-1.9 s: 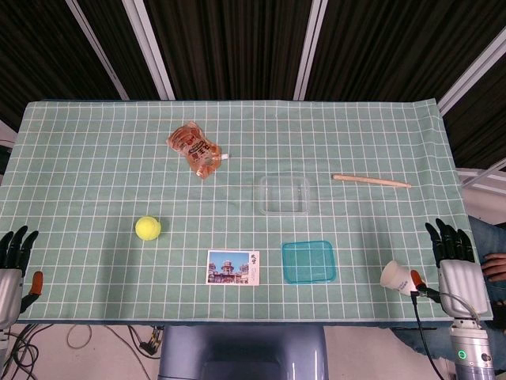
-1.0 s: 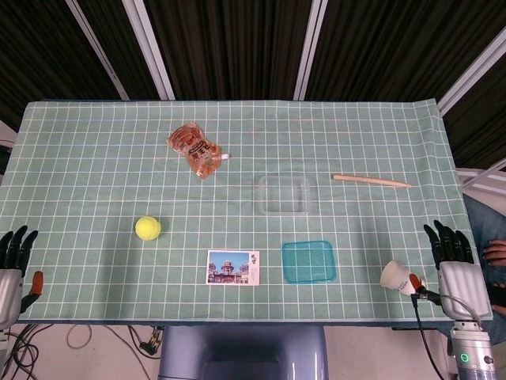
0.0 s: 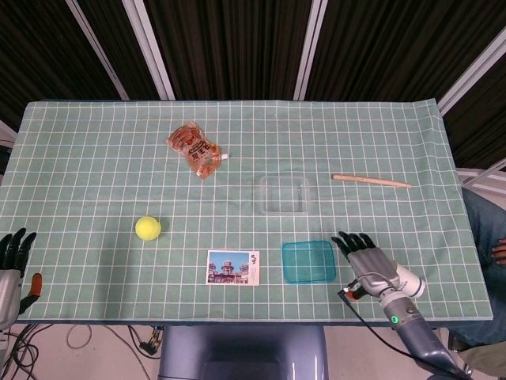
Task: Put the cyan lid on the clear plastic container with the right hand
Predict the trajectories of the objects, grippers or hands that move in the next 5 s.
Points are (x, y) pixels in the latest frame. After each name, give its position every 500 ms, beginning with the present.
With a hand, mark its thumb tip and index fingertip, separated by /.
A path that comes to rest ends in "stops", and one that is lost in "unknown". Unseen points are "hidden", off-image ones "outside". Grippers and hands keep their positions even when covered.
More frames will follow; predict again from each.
right robot hand: (348, 293)/(332, 238) (314, 290)/(297, 238) (311, 286)/(294, 236) (310, 285)/(294, 235) (309, 285)/(293, 236) (307, 284)/(292, 235) (307, 283)/(292, 234) (306, 283)/(291, 234) (304, 283)/(289, 234) stops

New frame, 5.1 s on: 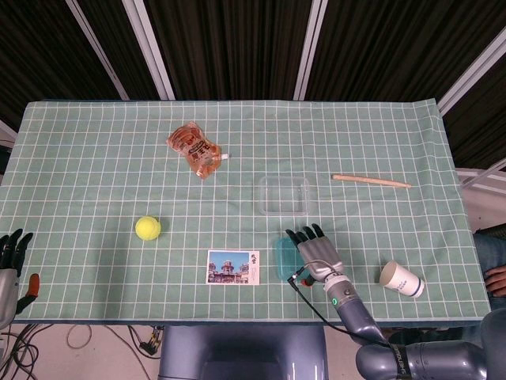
cyan lid: (302, 256) (308, 245) (310, 226) (301, 210) (292, 200) (283, 196) (280, 192) (281, 190) (282, 192) stops
left robot hand: (35, 275)/(32, 234) (35, 275)/(32, 234) (36, 275)/(32, 233) (36, 274)/(32, 233) (33, 273)/(28, 232) (29, 272)/(23, 231) stops
right robot hand: (302, 281)/(286, 230) (308, 270)/(294, 218) (310, 251)/(296, 197) (300, 233)/(287, 181) (289, 222)/(279, 172) (279, 217)/(270, 168) (276, 212)/(267, 164) (279, 209)/(269, 161) (280, 211)/(270, 164) stops

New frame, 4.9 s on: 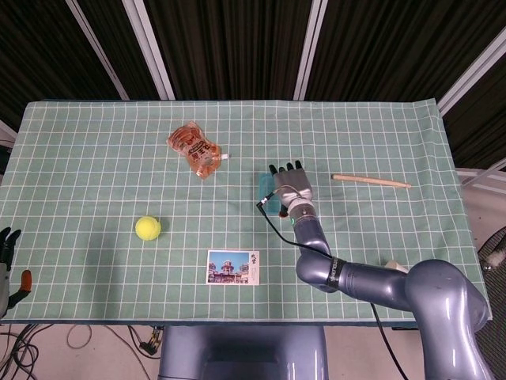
right robot hand: (281, 214)/(271, 166) (281, 214)/(272, 166) (281, 214)/(272, 167) (281, 215)/(272, 168) (281, 212)/(272, 166) (282, 199)/(277, 153) (287, 189)/(286, 168) (295, 188)/(296, 181) (307, 197)/(306, 192) (309, 203)/(309, 199) (304, 205)/(304, 201)

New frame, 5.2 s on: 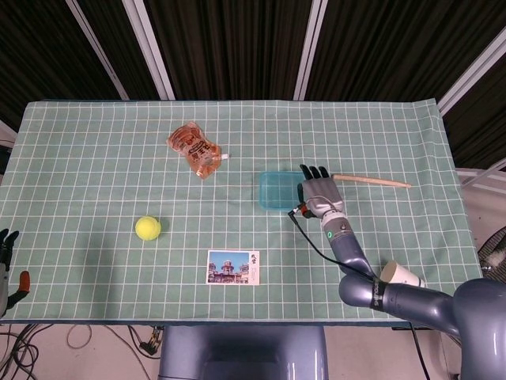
right robot hand: (301, 205)/(301, 201) (301, 208)/(301, 204) (304, 208)/(303, 205) (298, 199)/(298, 196) (294, 183)/(295, 180) (294, 177)/(294, 174) (295, 174)/(296, 172) (296, 176)/(297, 174) (296, 178)/(297, 175) (293, 179)/(293, 177) (278, 179)/(279, 175)

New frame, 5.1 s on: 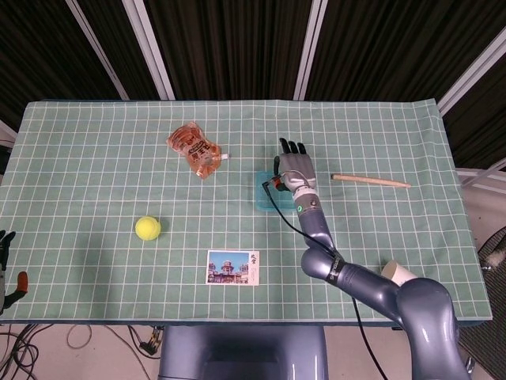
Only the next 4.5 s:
right robot hand: (274, 179)/(276, 174) (264, 180)/(265, 176) (264, 178)/(265, 174) (264, 177)/(264, 175) (264, 179)/(265, 176) (265, 179)/(266, 176) (266, 180)/(266, 177) (265, 178)/(265, 169) (273, 175)/(270, 140) (332, 209)/(330, 165)

